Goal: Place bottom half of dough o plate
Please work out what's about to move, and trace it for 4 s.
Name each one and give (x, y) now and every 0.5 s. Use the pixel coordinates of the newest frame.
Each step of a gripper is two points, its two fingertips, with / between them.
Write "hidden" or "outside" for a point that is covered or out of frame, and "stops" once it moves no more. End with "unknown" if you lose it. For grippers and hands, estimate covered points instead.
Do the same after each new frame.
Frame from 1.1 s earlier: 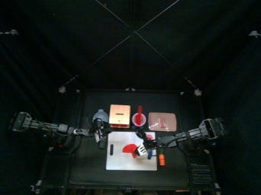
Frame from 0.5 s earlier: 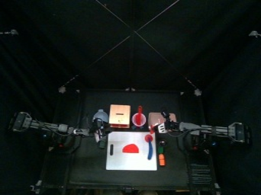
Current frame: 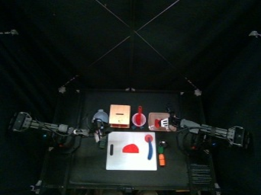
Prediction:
small red dough piece: (157, 123) (160, 122) (162, 122) (164, 123) (166, 123) stops
right gripper: (158, 122)/(159, 124) (162, 121)/(162, 123) (165, 121)/(165, 123) (166, 123)/(167, 125) (167, 123)/(168, 125) (167, 122)/(168, 125) (165, 122)/(166, 124) stops

